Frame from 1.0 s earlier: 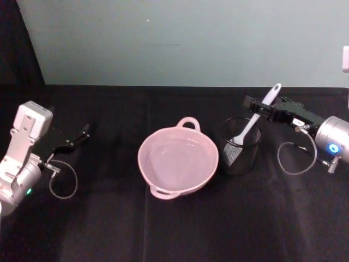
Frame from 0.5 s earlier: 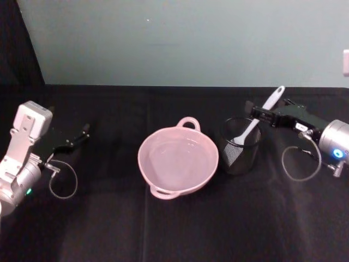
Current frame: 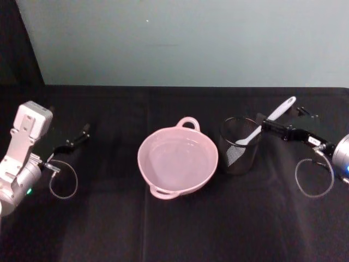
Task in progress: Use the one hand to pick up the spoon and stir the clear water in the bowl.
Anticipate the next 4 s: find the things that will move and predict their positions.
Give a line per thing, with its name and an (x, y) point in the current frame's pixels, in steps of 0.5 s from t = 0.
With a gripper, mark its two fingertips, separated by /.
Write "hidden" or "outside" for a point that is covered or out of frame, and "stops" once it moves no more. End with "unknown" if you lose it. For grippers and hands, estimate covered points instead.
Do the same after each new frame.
white plastic spoon: (260, 130) (258, 128) (252, 123) (255, 125) (260, 129) stops
robot's right gripper: (258, 119)/(284, 109) (248, 100)/(274, 90) (236, 90)/(261, 81) (243, 92)/(268, 83) (257, 105)/(283, 95) (261, 118)/(287, 108) (265, 136)/(293, 123) (300, 132)/(334, 118) (309, 122)/(346, 111)

